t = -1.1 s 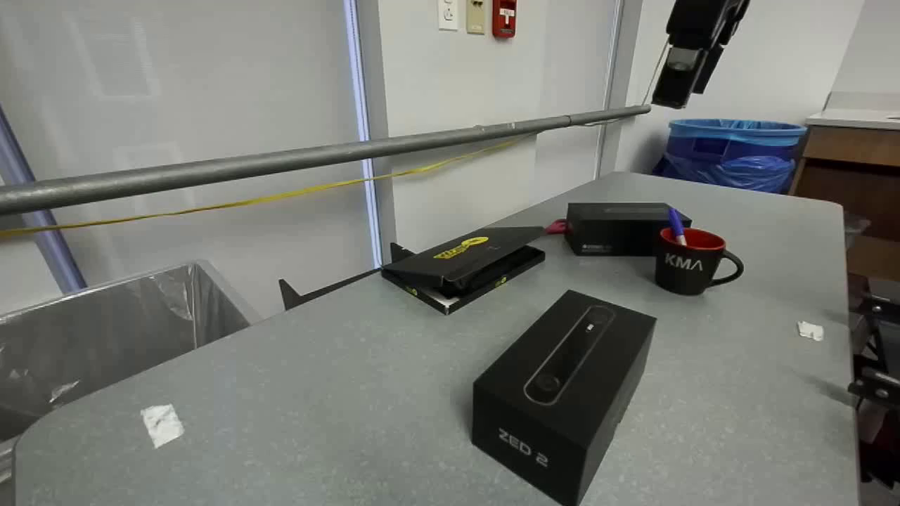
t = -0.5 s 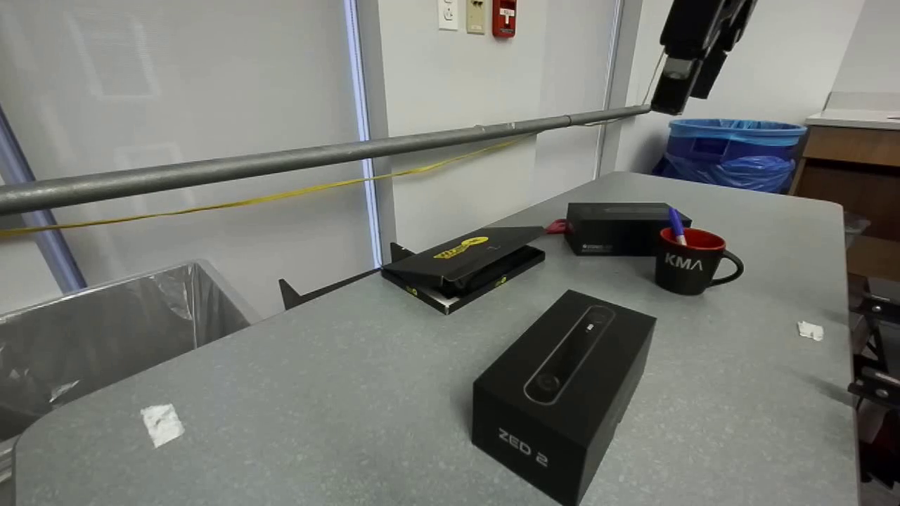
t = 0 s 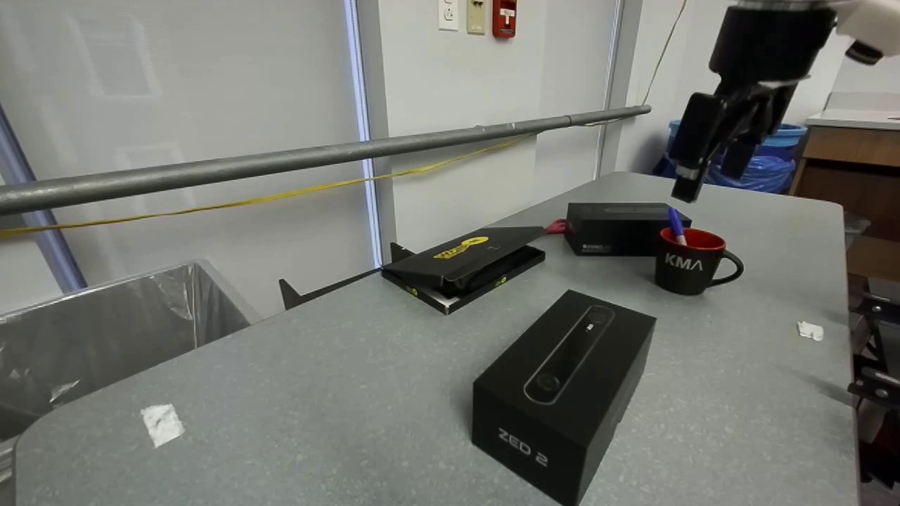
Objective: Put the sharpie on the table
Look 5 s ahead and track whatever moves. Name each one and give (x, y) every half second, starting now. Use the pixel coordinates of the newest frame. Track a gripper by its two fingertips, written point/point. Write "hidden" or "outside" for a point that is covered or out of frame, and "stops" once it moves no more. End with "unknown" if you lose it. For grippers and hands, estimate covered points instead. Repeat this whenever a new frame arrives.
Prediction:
blue-capped sharpie marker: (683, 245) (683, 245) (683, 245) (683, 245) (683, 245) (683, 245) (684, 245) (691, 242) (707, 219) (715, 179) (688, 235)
black robot gripper: (683, 198)/(731, 177) (697, 197)/(752, 184) (695, 194)/(753, 181) (686, 196)/(745, 182) (666, 206)/(723, 193) (654, 217)/(705, 206) (659, 228)/(694, 219) (673, 219)/(684, 216) (689, 191)/(700, 187) (693, 145)/(707, 139) (652, 202)/(668, 197)

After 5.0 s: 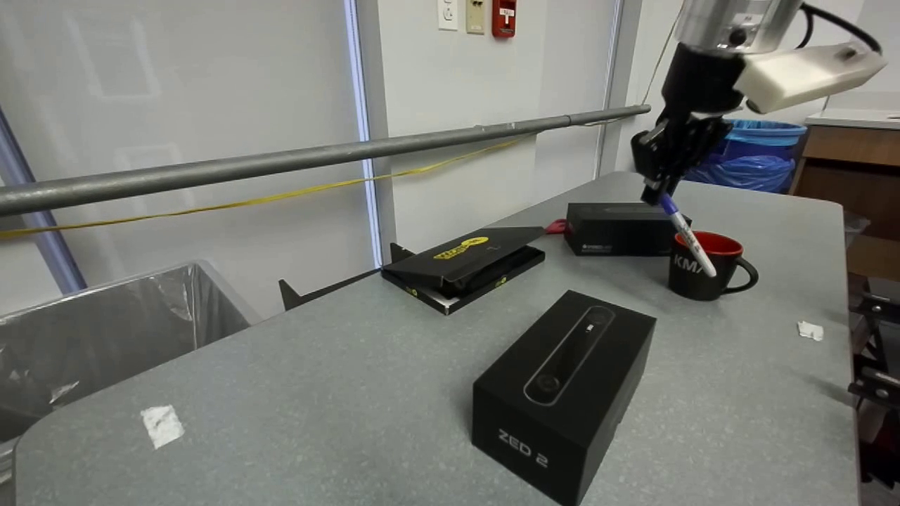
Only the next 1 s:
blue-capped sharpie marker: (688, 235) (656, 274) (637, 290)
black robot gripper: (652, 202)/(668, 197) (619, 247)/(634, 239) (601, 262)/(628, 239)

